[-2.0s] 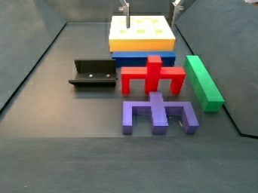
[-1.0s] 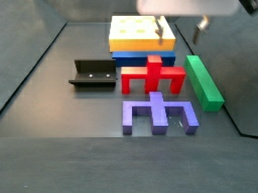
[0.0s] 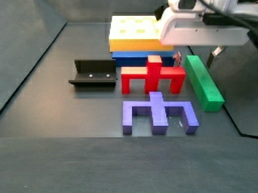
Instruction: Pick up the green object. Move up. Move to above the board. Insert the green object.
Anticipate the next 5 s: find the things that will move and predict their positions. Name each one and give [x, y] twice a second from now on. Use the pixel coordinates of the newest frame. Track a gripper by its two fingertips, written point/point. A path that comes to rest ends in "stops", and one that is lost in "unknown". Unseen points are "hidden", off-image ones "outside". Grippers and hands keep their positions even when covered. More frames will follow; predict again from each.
long green bar: [203, 83] [204, 82] [202, 83] [202, 83] [202, 83] [202, 83] [201, 83] [200, 83] [199, 83] [199, 82] [202, 72]
gripper: [177, 67]/[207, 67] [180, 74]/[210, 73] [184, 69]/[214, 69] [186, 71]/[216, 71] [182, 74]/[213, 74] [182, 79]/[211, 79] [182, 80]/[211, 79] [190, 80]/[203, 80] [190, 80]/[203, 79] [190, 80]/[204, 80] [188, 73]/[201, 74]

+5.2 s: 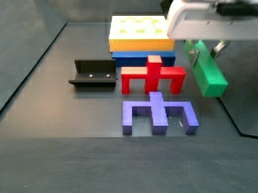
long green bar: [204, 66] [225, 18] hidden hidden hidden hidden hidden [152, 0] [152, 7] [151, 18] [151, 23]
gripper: [192, 64]/[207, 64] [210, 17]/[228, 17] outside outside outside outside outside outside [147, 6]/[157, 5] [144, 17]/[154, 16] [145, 21]/[154, 21]

